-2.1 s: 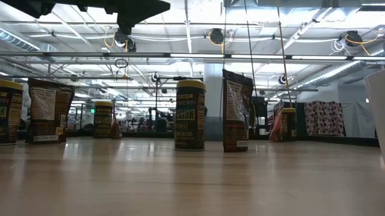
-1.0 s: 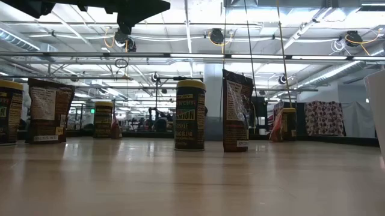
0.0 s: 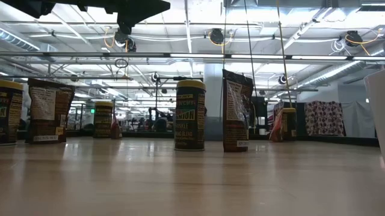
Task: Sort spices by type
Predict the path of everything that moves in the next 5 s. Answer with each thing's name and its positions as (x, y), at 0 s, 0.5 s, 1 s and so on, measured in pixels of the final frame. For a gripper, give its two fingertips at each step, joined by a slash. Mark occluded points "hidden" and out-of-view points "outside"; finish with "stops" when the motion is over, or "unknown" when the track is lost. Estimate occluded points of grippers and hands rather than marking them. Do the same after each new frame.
robot's left gripper: (170, 3)/outside (169, 17)/outside (179, 39)/(180, 24) (184, 27)/(185, 10) (182, 38)/(183, 22) (201, 66)/(200, 59) (208, 76)/(210, 67) (207, 69)/(205, 58) (204, 96)/(202, 89) (200, 106)/(197, 101) (200, 105)/(198, 102)
robot's right gripper: outside outside (286, 14)/(286, 14) (278, 36)/(277, 36) (277, 37)/(277, 37) (277, 37)/(276, 38) (278, 40)/(277, 40) stops

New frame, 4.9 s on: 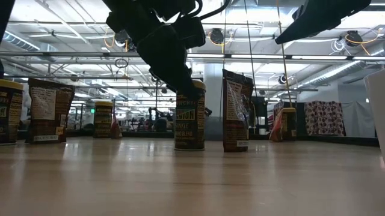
dark spice canister with yellow lid: (190, 115) (192, 113) (194, 71) (190, 85) (194, 108) (190, 120) stops
robot's left gripper: (200, 106)/(197, 102) (202, 102)/(200, 98) (199, 63)/(201, 59) (189, 75)/(196, 72) (193, 102)/(200, 100) (188, 113)/(196, 112) (189, 112)/(198, 110) (189, 112)/(198, 110) (184, 88)/(192, 87) (150, 51)/(154, 45) (113, 68)/(114, 65)
robot's right gripper: (278, 41)/(278, 41) (281, 52)/(281, 52) (277, 60)/(277, 60) (269, 55)/(269, 55) stops

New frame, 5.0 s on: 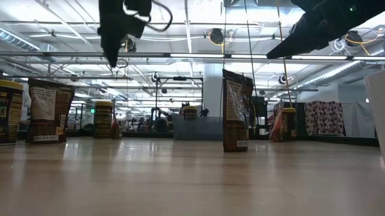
dark spice canister with yellow lid: (103, 119) (103, 119) (103, 119) (103, 119) (103, 119) (102, 119) (102, 119) (102, 119) (99, 112) (134, 89) (165, 84)
robot's left gripper: (113, 68)/(114, 65) (100, 87)/(96, 88) (106, 89)/(102, 90) (108, 93)/(107, 93) (110, 104)/(109, 106) (106, 105)/(106, 107) (101, 115)/(101, 116) (101, 115)/(100, 117) (98, 109)/(98, 109) (126, 83)/(128, 77) (179, 64)/(181, 59)

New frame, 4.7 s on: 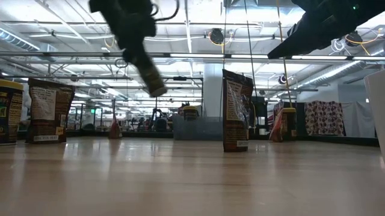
dark spice canister with yellow lid: (151, 79) (175, 87) (194, 96) (190, 103) (187, 111) (182, 121) stops
robot's left gripper: (148, 73)/(149, 66) (192, 67)/(194, 62) (189, 91)/(192, 90) (184, 100)/(188, 100) (184, 104)/(187, 104) (181, 105)/(185, 105) (185, 89)/(189, 88) (157, 37)/(157, 26) (105, 24)/(98, 9) (42, 68)/(27, 66) (19, 83)/outside

